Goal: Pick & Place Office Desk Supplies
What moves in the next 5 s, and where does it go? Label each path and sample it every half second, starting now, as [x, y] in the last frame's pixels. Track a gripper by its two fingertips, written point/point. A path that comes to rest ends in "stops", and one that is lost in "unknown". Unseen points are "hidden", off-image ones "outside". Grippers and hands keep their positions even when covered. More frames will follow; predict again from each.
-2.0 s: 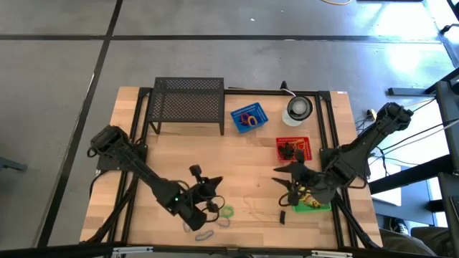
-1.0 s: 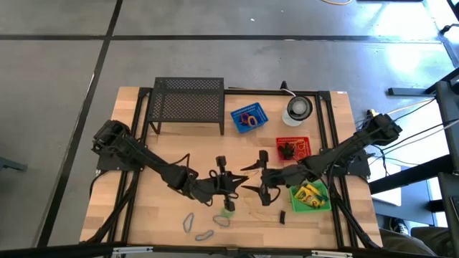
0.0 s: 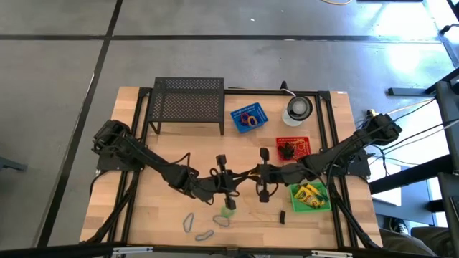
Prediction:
thin tan rubber band: [252, 173] [259, 162] hidden hidden hidden hidden hidden hidden hidden hidden hidden
robot's left gripper: [249, 176]/[249, 176] [245, 171]/[247, 178] [243, 171]/[245, 179] [242, 171]/[244, 179] [241, 171]/[243, 179] [241, 172]/[243, 180] [229, 196]/[228, 203] [228, 202]/[227, 209] [230, 206]/[227, 212] [227, 202]/[226, 204] [229, 190]/[229, 191]
robot's right gripper: [241, 174]/[241, 174] [257, 163]/[257, 163] [290, 146]/[290, 146] [293, 142]/[293, 142] [289, 146]/[289, 146] [285, 148]/[291, 142] [278, 149]/[284, 141] stops

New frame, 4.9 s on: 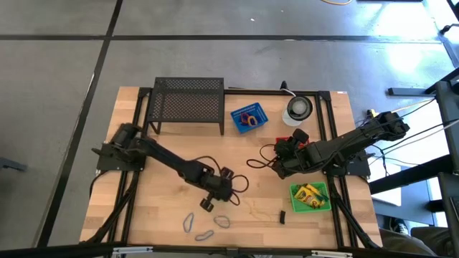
green hair tie: hidden [229, 177] [228, 158] [232, 156] [238, 160] [241, 162] hidden hidden hidden [243, 125] [243, 125]
robot's left gripper: [227, 195]/[227, 195] [232, 175]/[232, 176] [227, 150]/[228, 151] [231, 153]/[232, 154] [237, 156]/[237, 156] [238, 158]/[239, 159] [237, 155]/[239, 160] [236, 154]/[240, 161] [235, 155]/[240, 162] [237, 158]/[241, 166] [214, 198]/[213, 207]
robot's right gripper: [277, 150]/[282, 142] [265, 150]/[271, 142] [249, 161]/[252, 152] [235, 172]/[236, 161] [234, 166]/[236, 156] [235, 161]/[236, 158] [240, 150]/[240, 150] [247, 124]/[247, 124] [246, 120]/[247, 119] [246, 119]/[252, 114] [252, 129]/[257, 123]

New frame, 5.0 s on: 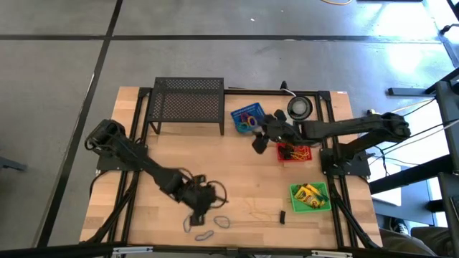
blue-gray elastic band: [189, 222] hidden hidden hidden hidden hidden [211, 200] [230, 189] [237, 180] [242, 173] [243, 173]
robot's left gripper: [210, 200]/[210, 208] [194, 211]/[195, 219] [190, 211]/[191, 218] [185, 210]/[186, 216] [193, 214]/[193, 215] [200, 207]/[200, 207] [216, 196]/[216, 196] [233, 185]/[233, 185] [239, 169]/[239, 169] [243, 170]/[243, 170] [243, 171]/[243, 171]
robot's right gripper: [251, 131]/[257, 124] [252, 143]/[257, 135] [252, 144]/[257, 136] [252, 144]/[257, 136] [252, 144]/[257, 136] [252, 144]/[257, 136] [250, 150]/[255, 142] [238, 183]/[238, 172] [238, 184]/[238, 174] [237, 181]/[237, 172] [237, 176]/[237, 176]

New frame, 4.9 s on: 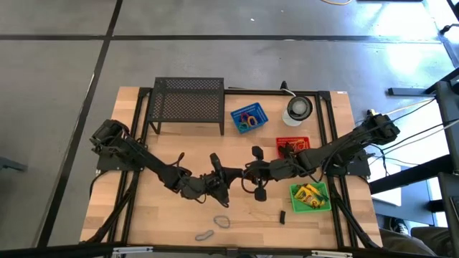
blue-gray elastic band: [243, 173] [243, 173] [259, 159] hidden hidden hidden hidden hidden hidden [288, 150] [288, 150]
robot's left gripper: [243, 170]/[243, 170] [243, 171]/[243, 174] [237, 174]/[238, 180] [237, 176]/[238, 182] [237, 175]/[238, 181] [237, 175]/[238, 181] [237, 175]/[238, 181] [238, 179]/[238, 184] [236, 185]/[236, 191] [234, 187]/[234, 192] [229, 190]/[229, 195]
robot's right gripper: [237, 176]/[237, 176] [237, 176]/[237, 176] [255, 158]/[255, 158] [292, 146]/[292, 146] [293, 150]/[293, 149] [293, 149]/[294, 148] [292, 151]/[293, 150] [290, 152]/[295, 148] [274, 172]/[277, 165] [261, 193]/[261, 185] [249, 201]/[246, 193]

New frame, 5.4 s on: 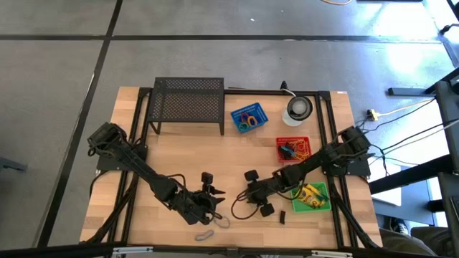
thin tan rubber band: [250, 206] [249, 205] [242, 192] [251, 166] [265, 156] [279, 150] [283, 149] [285, 151] stops
robot's right gripper: [248, 200]/[246, 194] [247, 195]/[247, 195] [245, 188]/[245, 188] [249, 162]/[249, 162] [271, 143]/[271, 143] [282, 141]/[282, 141] [295, 138]/[295, 138] [309, 141]/[309, 141] [308, 144]/[309, 143] [295, 154]/[298, 150] [271, 172]/[273, 166]

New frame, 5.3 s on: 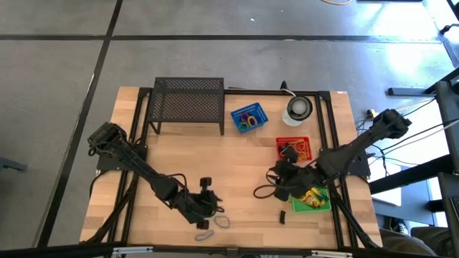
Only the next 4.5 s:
blue-gray elastic band: [222, 221] [222, 221] [222, 221] [222, 222] [222, 219] [227, 201] [231, 183] [233, 176] stops
robot's left gripper: [223, 202]/[222, 207] [210, 222]/[208, 231] [217, 214]/[214, 223] [226, 218]/[221, 226] [226, 213]/[222, 219] [223, 214]/[223, 214] [232, 190]/[232, 190] [233, 171]/[233, 171] stops
robot's right gripper: [268, 175]/[269, 170] [265, 203]/[265, 197] [264, 203]/[263, 197] [264, 203]/[264, 197] [264, 203]/[264, 197] [264, 203]/[264, 197] [261, 196]/[261, 190] [244, 180]/[245, 174] [236, 182]/[236, 174] [235, 184]/[236, 175]

